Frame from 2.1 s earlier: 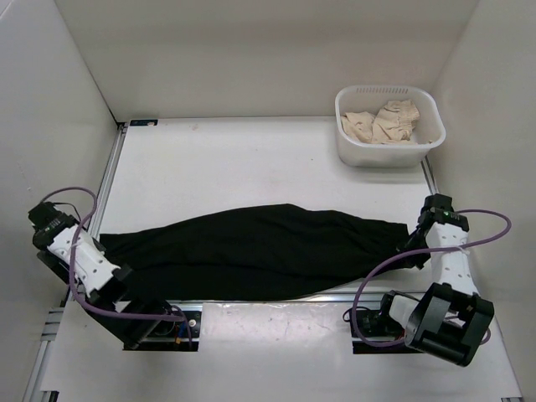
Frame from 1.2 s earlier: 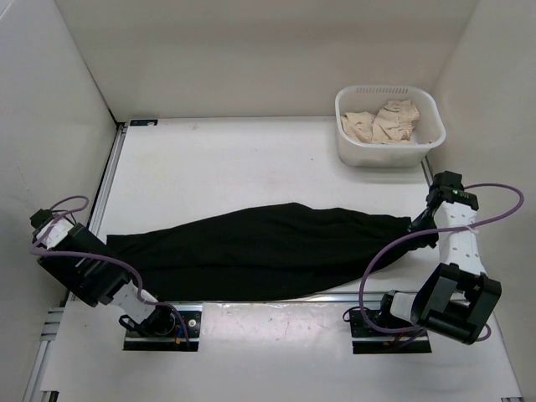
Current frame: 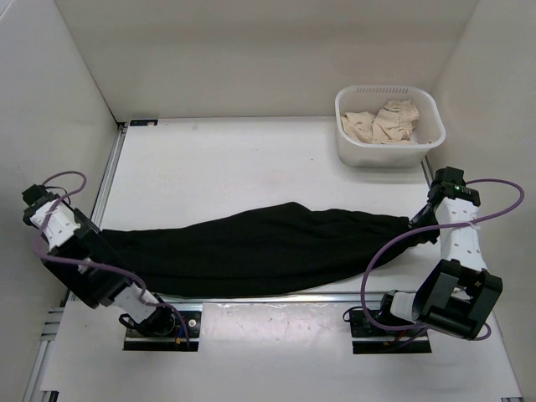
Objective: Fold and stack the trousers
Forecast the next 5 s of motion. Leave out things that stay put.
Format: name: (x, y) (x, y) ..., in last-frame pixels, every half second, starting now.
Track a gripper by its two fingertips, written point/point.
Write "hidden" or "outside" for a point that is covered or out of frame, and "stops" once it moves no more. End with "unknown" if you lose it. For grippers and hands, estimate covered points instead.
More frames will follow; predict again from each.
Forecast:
black trousers: (253, 252) (253, 252) (253, 252) (253, 254) (252, 254) (250, 252) (250, 251) (254, 257) (259, 264) stops
robot's left gripper: (78, 258)/(97, 243) (77, 262)/(97, 247) (76, 266)/(92, 255) (87, 280)/(100, 271) (94, 273)/(95, 272) (68, 221)/(68, 221) (81, 233)/(81, 232) (81, 283)/(81, 283) (77, 290)/(79, 287) (73, 270)/(91, 258) (125, 283)/(129, 283)
robot's right gripper: (414, 241)/(415, 241) (414, 241)/(415, 241) (415, 240)/(415, 240) (415, 240)/(415, 240) (415, 240)/(415, 240) (422, 222)/(422, 222) (420, 233)/(420, 233) (420, 261)/(420, 261) (429, 257)/(432, 260) (417, 229)/(440, 243) (373, 257)/(379, 261)

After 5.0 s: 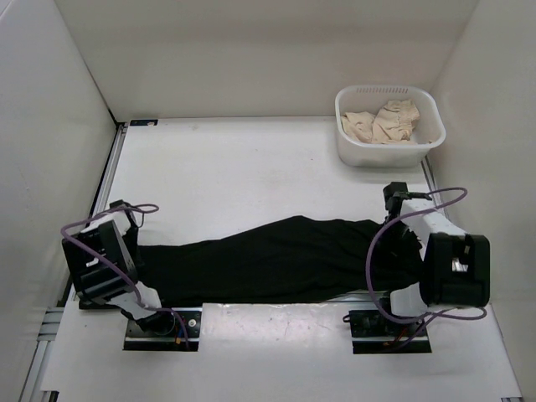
black trousers: (263, 265) (264, 242) (265, 230) (265, 229) (265, 229) (262, 228) (240, 234) (233, 236) (232, 236) (232, 236) (249, 235)
robot's left gripper: (125, 284)/(130, 283) (131, 242)/(136, 242) (137, 232)/(146, 231) (139, 234)/(150, 233) (137, 235)/(148, 234) (148, 231)/(159, 232) (156, 224)/(167, 226) (155, 223)/(167, 225) (152, 224)/(167, 226) (137, 213)/(158, 214) (129, 230)/(149, 228)
robot's right gripper: (375, 256)/(380, 260) (377, 237)/(381, 240) (376, 204)/(400, 220) (392, 238)/(409, 261) (400, 231)/(401, 233) (413, 221)/(413, 221) (297, 199)/(297, 199) (253, 235)/(271, 227) (270, 214)/(300, 209) (308, 228)/(327, 235) (326, 232)/(326, 232)

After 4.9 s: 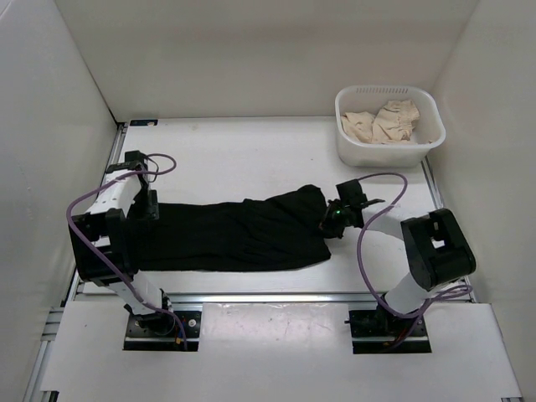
black trousers: (230, 236) (313, 231) (282, 239) (270, 238) (267, 236) stops
robot's left gripper: (129, 230)/(150, 228) (164, 225)/(184, 227) (213, 240)/(223, 241) (220, 243)/(220, 243) (222, 240)/(222, 240) (216, 237)/(219, 237) (181, 194)/(198, 196) (251, 223)/(267, 243) (252, 229)/(252, 229) (209, 196)/(211, 197) (181, 193)/(202, 199)
robot's right gripper: (313, 234)/(313, 234) (366, 187)/(366, 187) (264, 235)/(264, 235) (253, 226)/(253, 226) (241, 221)/(241, 221) (223, 240)/(243, 224) (230, 211)/(257, 196) (308, 237)/(333, 246) (305, 248)/(320, 256) (312, 253)/(312, 253) (304, 240)/(324, 252)

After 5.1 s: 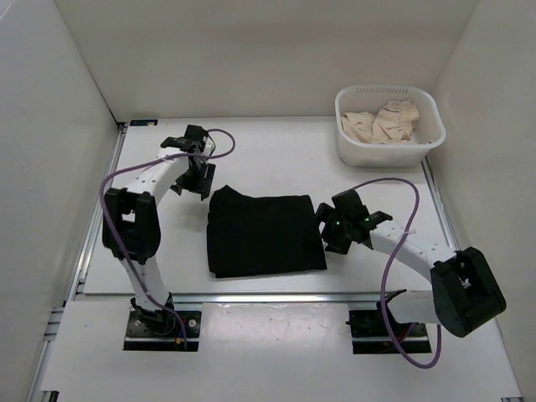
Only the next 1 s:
black trousers: (264, 234) (264, 234) (265, 222)
robot's left gripper: (183, 195)/(204, 199) (208, 250)/(217, 251) (209, 231)/(224, 232)
robot's right gripper: (304, 236)/(325, 247) (302, 215)/(316, 224) (301, 206)/(307, 211)

